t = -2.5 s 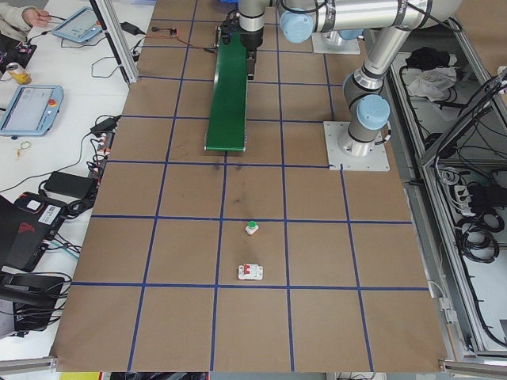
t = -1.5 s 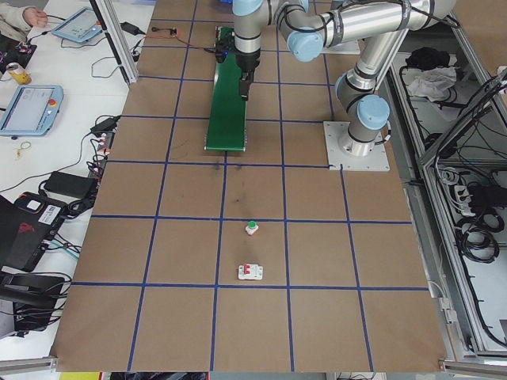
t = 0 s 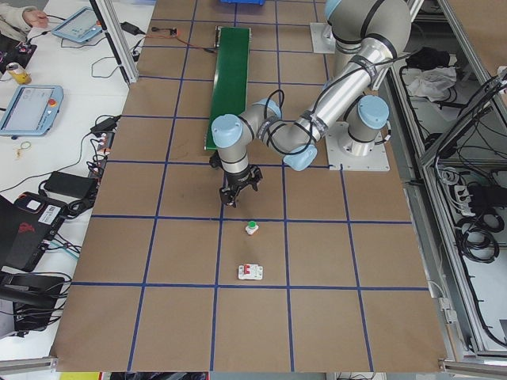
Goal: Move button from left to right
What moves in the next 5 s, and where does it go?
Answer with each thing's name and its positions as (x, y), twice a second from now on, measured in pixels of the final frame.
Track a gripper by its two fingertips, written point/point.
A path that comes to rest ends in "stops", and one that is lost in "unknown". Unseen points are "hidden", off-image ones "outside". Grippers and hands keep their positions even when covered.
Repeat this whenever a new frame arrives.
white push button with green cap: (252, 228) (252, 228) (252, 228) (252, 228) (252, 227) (252, 215) (251, 203) (248, 183) (241, 146) (233, 114) (224, 119)
robot's left gripper: (234, 205)/(254, 190) (238, 227)/(257, 211) (239, 231)/(258, 215) (239, 235)/(257, 219) (248, 230)/(251, 227) (250, 229)/(250, 229) (249, 223)/(249, 223) (246, 173)/(246, 173) (234, 129)/(234, 129) (230, 115)/(230, 115) (221, 122)/(221, 122)
robot's right gripper: outside outside outside outside outside outside outside outside outside outside (233, 1)/outside

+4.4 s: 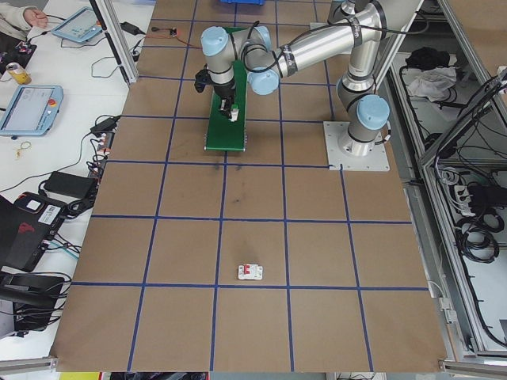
white push button with green cap: (234, 113) (225, 118) (216, 123) (217, 125) (218, 126) (217, 123) (217, 118) (218, 109) (219, 101) (220, 91) (221, 83)
robot's left gripper: (231, 115)/(231, 115) (222, 121)/(222, 121) (214, 125)/(214, 125) (214, 128)/(214, 128) (214, 131)/(216, 126) (212, 136)/(218, 119) (219, 124)/(222, 107) (234, 95)/(236, 78) (242, 88)/(244, 71) (243, 79)/(247, 63) (242, 75)/(247, 59)
robot's right gripper: outside (234, 0)/outside (227, 10)/outside (226, 23)/(227, 11) (225, 24)/(226, 13) (225, 24)/(226, 13) (225, 24)/(226, 13) (222, 25)/(224, 15) (221, 30)/(224, 23) stops

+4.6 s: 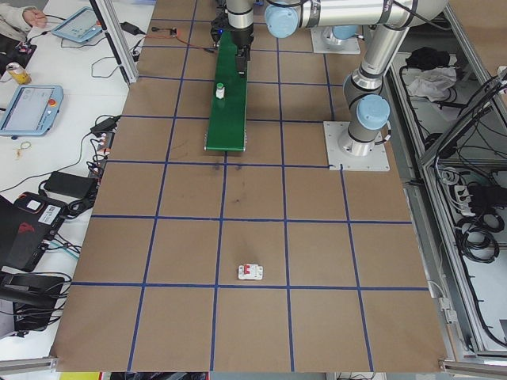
white push button with green cap: (220, 90) (221, 82) (222, 74) (223, 66) (224, 59) (224, 53) (225, 47) (226, 40) (227, 36) hidden hidden
robot's left gripper: (243, 78)/(247, 62) (242, 74)/(247, 58) (240, 74)/(245, 58) (236, 73)/(241, 58) stops
robot's right gripper: (221, 30)/(225, 25) (220, 30)/(225, 24) (220, 31)/(225, 25) (220, 31)/(225, 25) (221, 35)/(225, 30) (219, 38)/(223, 33) (220, 41)/(224, 37) (225, 44)/(225, 43) (228, 35)/(228, 35) (225, 7)/(225, 7) outside

